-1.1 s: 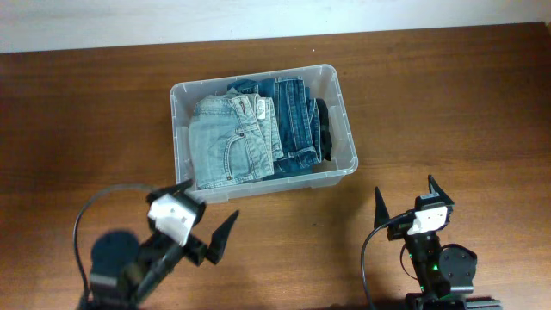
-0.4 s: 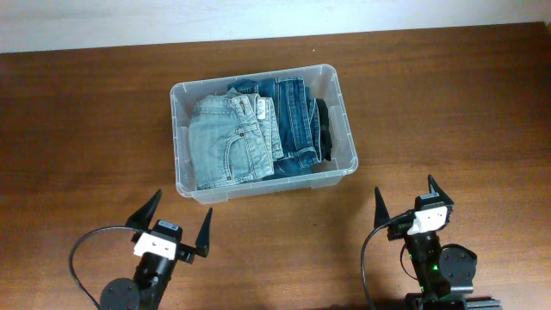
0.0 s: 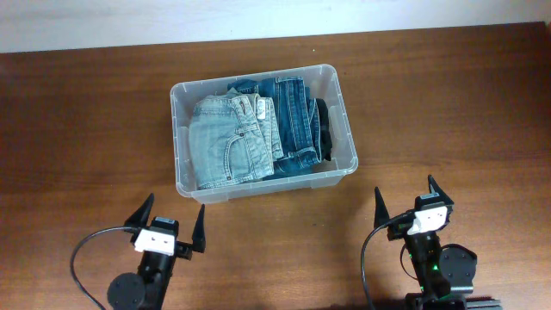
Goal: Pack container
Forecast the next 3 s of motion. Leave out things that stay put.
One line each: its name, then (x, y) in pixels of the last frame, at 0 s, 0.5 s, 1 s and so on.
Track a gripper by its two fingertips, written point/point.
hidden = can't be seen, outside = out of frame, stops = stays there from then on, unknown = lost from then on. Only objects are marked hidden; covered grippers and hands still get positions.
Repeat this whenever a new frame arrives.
left gripper: (152, 193)/(204, 203) (147, 195)/(198, 201) (143, 195)/(194, 201) (139, 196)/(191, 200) stops

